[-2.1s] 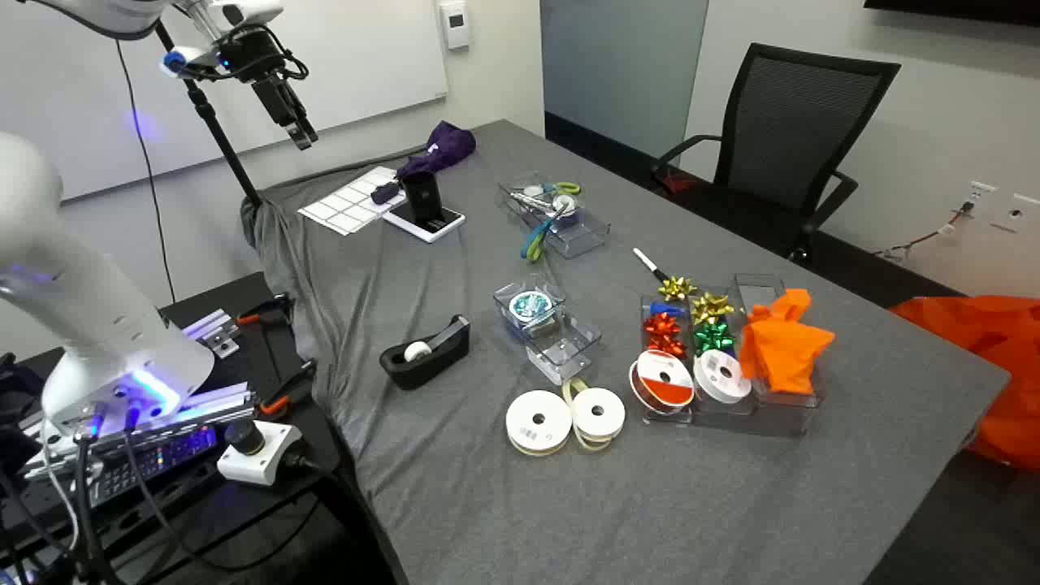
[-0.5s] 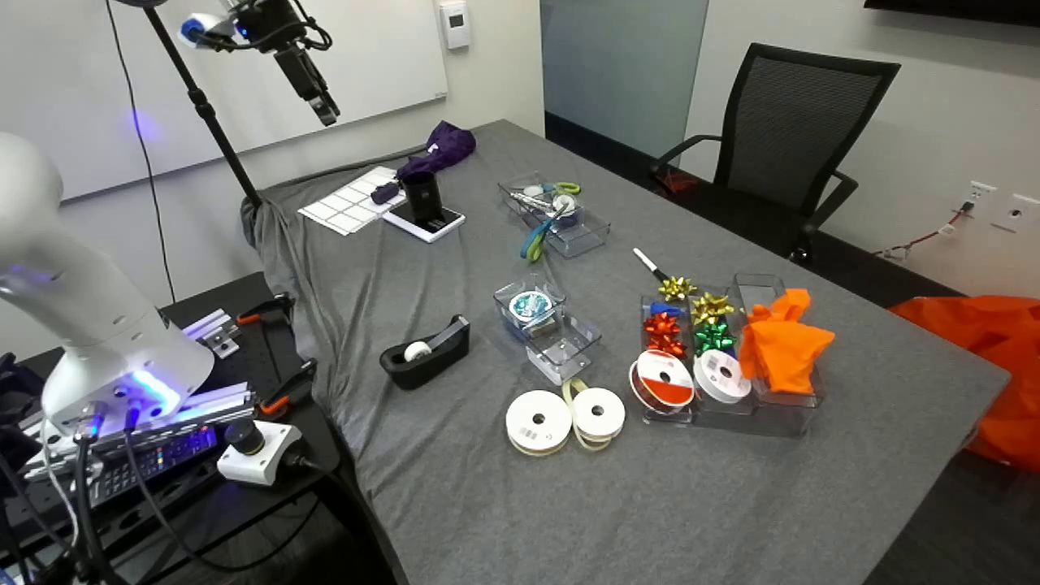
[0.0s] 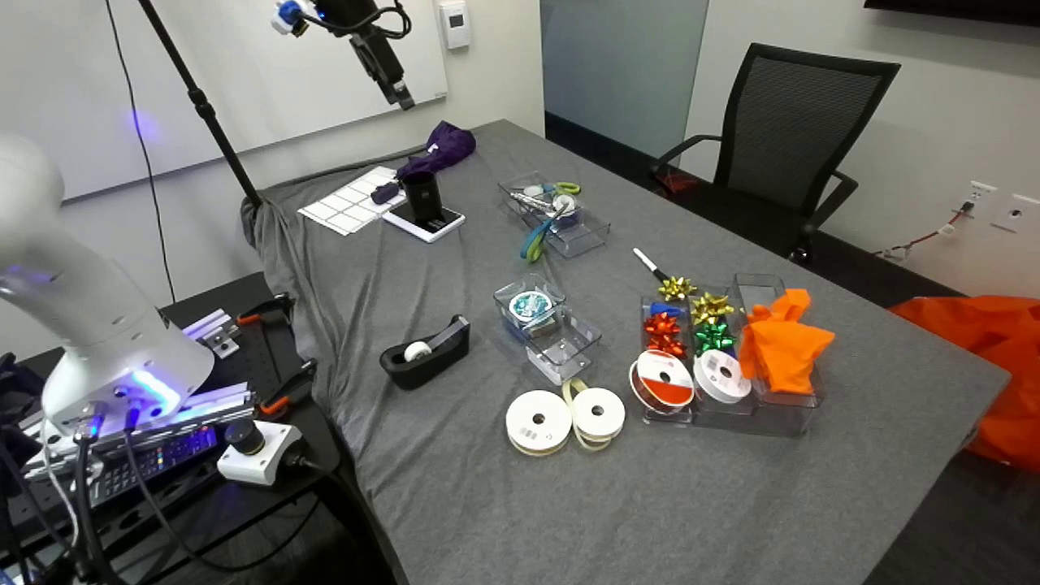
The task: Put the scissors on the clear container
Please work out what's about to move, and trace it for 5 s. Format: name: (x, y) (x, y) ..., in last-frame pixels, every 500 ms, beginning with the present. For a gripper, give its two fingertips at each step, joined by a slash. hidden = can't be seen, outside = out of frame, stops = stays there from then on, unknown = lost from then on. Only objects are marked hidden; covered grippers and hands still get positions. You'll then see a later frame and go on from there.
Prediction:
gripper: (409, 103)/(395, 100) (445, 95)/(426, 90) (453, 98)/(433, 92) (498, 137)/(472, 124) (522, 165)/(491, 148) (546, 192)/(515, 175) (558, 215)/(528, 198) (560, 218)/(531, 201) (556, 231)/(528, 214) (554, 241)/(527, 223) (555, 250)/(531, 235)

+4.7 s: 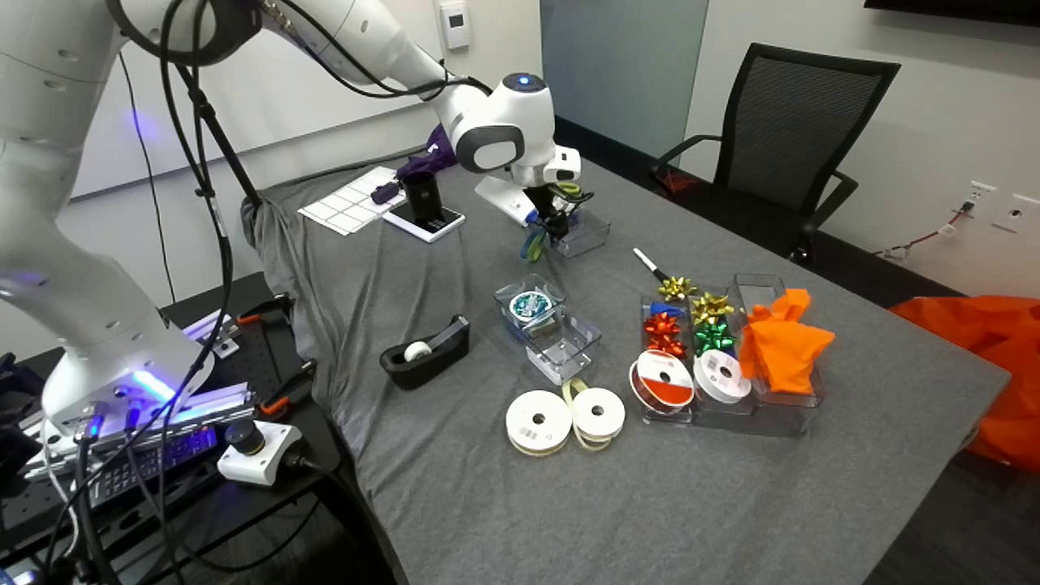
blue and green scissors: (538, 239) (538, 240) (538, 242) (532, 237) (516, 221) (506, 188) (520, 191) (525, 196) (530, 197) (540, 201) (545, 205)
gripper: (555, 245)/(528, 228) (553, 253)/(536, 242) (548, 255)/(543, 252) (542, 254)/(537, 251) (524, 238)/(520, 234) (512, 202)/(510, 198) (530, 200)/(529, 195) (528, 210)/(529, 205) (531, 206)/(533, 201) (538, 210)/(540, 205) (546, 212)/(548, 207)

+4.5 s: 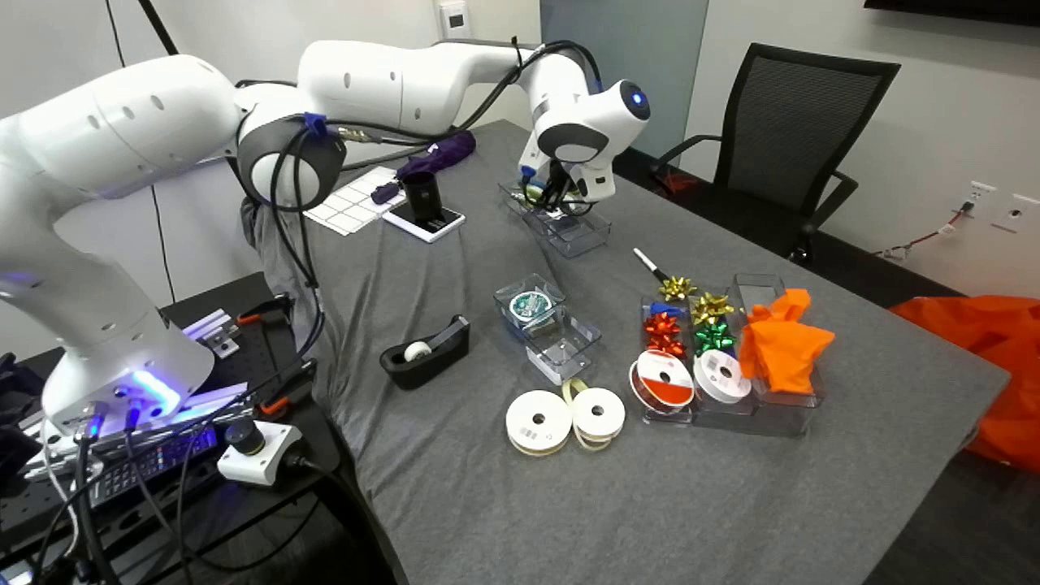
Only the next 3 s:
gripper: (538, 210)/(540, 206) (546, 212)/(548, 207) (558, 217)/(560, 212) (558, 231)/(564, 215) (562, 231)/(568, 201) (562, 231)/(562, 204) (581, 235)/(567, 214)

